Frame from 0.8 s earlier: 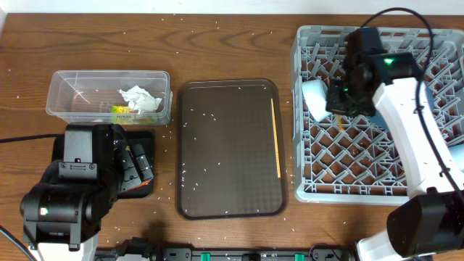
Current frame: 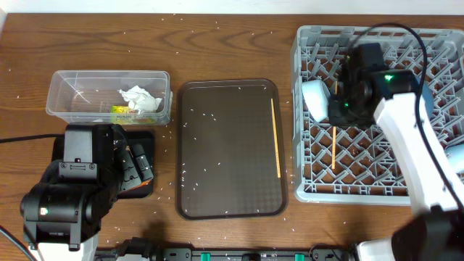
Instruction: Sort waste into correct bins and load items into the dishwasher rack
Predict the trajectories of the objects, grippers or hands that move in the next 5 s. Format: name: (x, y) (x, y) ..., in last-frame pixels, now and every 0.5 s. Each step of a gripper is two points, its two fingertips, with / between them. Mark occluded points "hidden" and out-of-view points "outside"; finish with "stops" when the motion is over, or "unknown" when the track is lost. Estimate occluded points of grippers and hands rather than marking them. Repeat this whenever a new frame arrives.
wooden chopstick: (276, 138) (276, 138) (276, 138) (276, 138) (276, 138) (270, 139) (263, 141) (293, 126) (349, 100) (365, 106) (348, 126)
robot's right gripper: (328, 116)/(339, 116) (256, 113)/(272, 110) (260, 132)/(272, 130) (261, 138)/(273, 137) (263, 137)/(276, 135) (264, 137)/(278, 135) (262, 139)/(264, 139) (262, 136)/(262, 136) (344, 98)/(344, 98) (363, 106)/(363, 106) (346, 102)/(363, 104)

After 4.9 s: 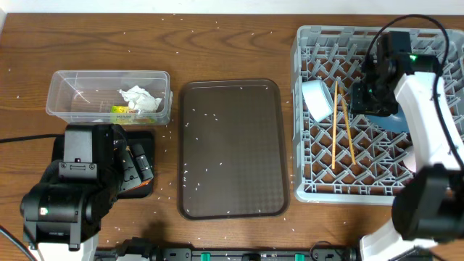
robot's left gripper: (96, 174)/(140, 159) (96, 174)/(140, 159) (96, 174)/(140, 159) (96, 174)/(140, 158) (96, 173)/(140, 158) (96, 173)/(140, 158) (96, 173)/(140, 158) (84, 157)/(131, 143) (90, 153)/(138, 148) (108, 153)/(150, 148) (120, 150)/(158, 146)
robot's right gripper: (349, 108)/(365, 110) (319, 114)/(360, 108) (350, 152)/(401, 139) (342, 153)/(388, 144) (331, 158)/(372, 151) stops

